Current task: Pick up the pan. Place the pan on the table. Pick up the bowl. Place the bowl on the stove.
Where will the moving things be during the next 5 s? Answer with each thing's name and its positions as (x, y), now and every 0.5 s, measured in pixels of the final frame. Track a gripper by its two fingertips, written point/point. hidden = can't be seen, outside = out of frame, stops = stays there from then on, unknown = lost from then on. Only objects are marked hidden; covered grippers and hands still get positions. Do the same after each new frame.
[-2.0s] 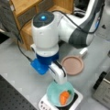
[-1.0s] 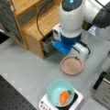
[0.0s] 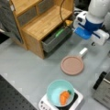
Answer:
pink pan with white handle: (73, 64) (73, 64) (73, 64) (73, 64) (73, 64) (73, 64) (73, 64) (73, 64) (73, 64) (72, 62) (73, 61)
gripper: (81, 36)/(92, 44) (79, 36)/(91, 43) (79, 38)/(90, 45) (78, 44)/(89, 51) (76, 50)/(87, 56) (76, 50)/(87, 57) (77, 50)/(88, 56) (77, 49)/(88, 56) (78, 50)/(85, 54) (81, 51)/(83, 53) (81, 49)/(84, 51)

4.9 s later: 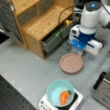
pink pan with white handle: (72, 62) (73, 55) (72, 53) (70, 50) (67, 49) (63, 48) (55, 47) (44, 47) (33, 51) (22, 57) (13, 59)
gripper: (81, 50)/(84, 52) (82, 43)/(85, 45) (82, 39)/(84, 41) (81, 36)/(83, 38) (79, 35)/(82, 37) (75, 33)/(77, 35) (68, 32)/(71, 33) (57, 33)/(59, 35) (46, 37)/(49, 39) (36, 43)/(39, 45) (27, 45)/(30, 47)

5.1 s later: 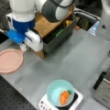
pink pan with white handle: (11, 59) (17, 67) (21, 72) (23, 77) (24, 80) (26, 81) (27, 82) (27, 82) (28, 82) stops
gripper: (25, 45)/(28, 48) (28, 52)/(30, 54) (33, 56)/(35, 58) (34, 62)/(37, 64) (35, 63)/(37, 65) (36, 66)/(38, 67) (37, 66)/(39, 68) (38, 67)/(40, 68) (37, 65)/(43, 69) (35, 63)/(44, 70) (33, 59)/(43, 67)

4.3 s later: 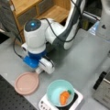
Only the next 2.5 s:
gripper: (36, 63)/(45, 71) (34, 61)/(43, 69) (33, 55)/(43, 63) (33, 51)/(44, 59) (36, 44)/(46, 53) (44, 38)/(56, 48)

